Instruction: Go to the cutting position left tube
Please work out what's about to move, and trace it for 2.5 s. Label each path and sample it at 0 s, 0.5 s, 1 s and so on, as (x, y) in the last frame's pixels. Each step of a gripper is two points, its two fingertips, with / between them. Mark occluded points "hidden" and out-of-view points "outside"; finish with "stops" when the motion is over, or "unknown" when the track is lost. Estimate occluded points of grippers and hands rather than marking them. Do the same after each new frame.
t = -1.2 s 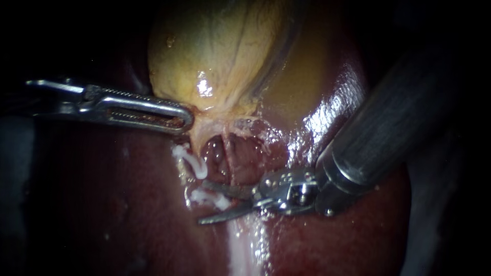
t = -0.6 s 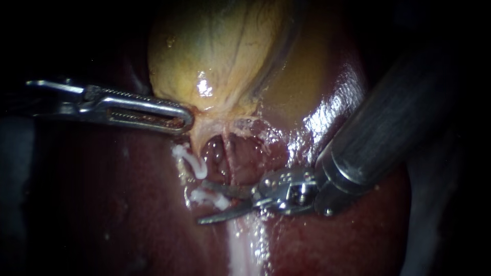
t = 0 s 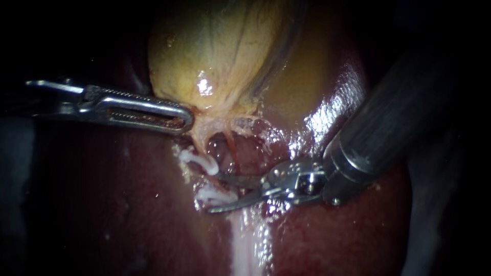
right gripper: (207, 211)/(214, 176) (208, 208)/(216, 174) (199, 212)/(207, 178) (179, 216)/(187, 180) (165, 212)/(171, 176) (158, 210)/(164, 173)

